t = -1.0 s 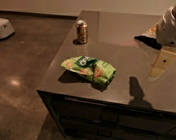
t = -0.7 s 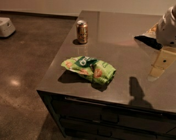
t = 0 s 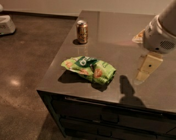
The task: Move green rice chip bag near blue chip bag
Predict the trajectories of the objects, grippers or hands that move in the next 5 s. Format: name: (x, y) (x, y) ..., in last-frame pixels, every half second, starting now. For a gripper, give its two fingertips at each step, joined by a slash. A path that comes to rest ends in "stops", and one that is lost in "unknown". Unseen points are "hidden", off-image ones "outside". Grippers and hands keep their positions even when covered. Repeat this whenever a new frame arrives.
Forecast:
green rice chip bag: (90, 70) (90, 70) (90, 70) (90, 70) (90, 70) (94, 64) (101, 57) (110, 48) (119, 39) (127, 32) (133, 30)
robot gripper: (137, 83)/(133, 40) (119, 91)/(118, 51) (108, 94)/(109, 58) (101, 94)/(102, 62) (96, 89)/(98, 65) (99, 79)/(101, 64) (105, 69)/(107, 58) (113, 59)/(114, 50) (121, 49)/(122, 42) (128, 41)/(129, 35) (133, 39)/(134, 32)

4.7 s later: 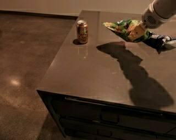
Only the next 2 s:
green rice chip bag: (128, 31) (135, 30) (140, 30) (144, 29) (145, 29)
robot gripper: (129, 40)/(130, 33) (134, 38)/(135, 32) (138, 37)/(139, 31) (140, 37)/(142, 29) (140, 37)/(143, 26)

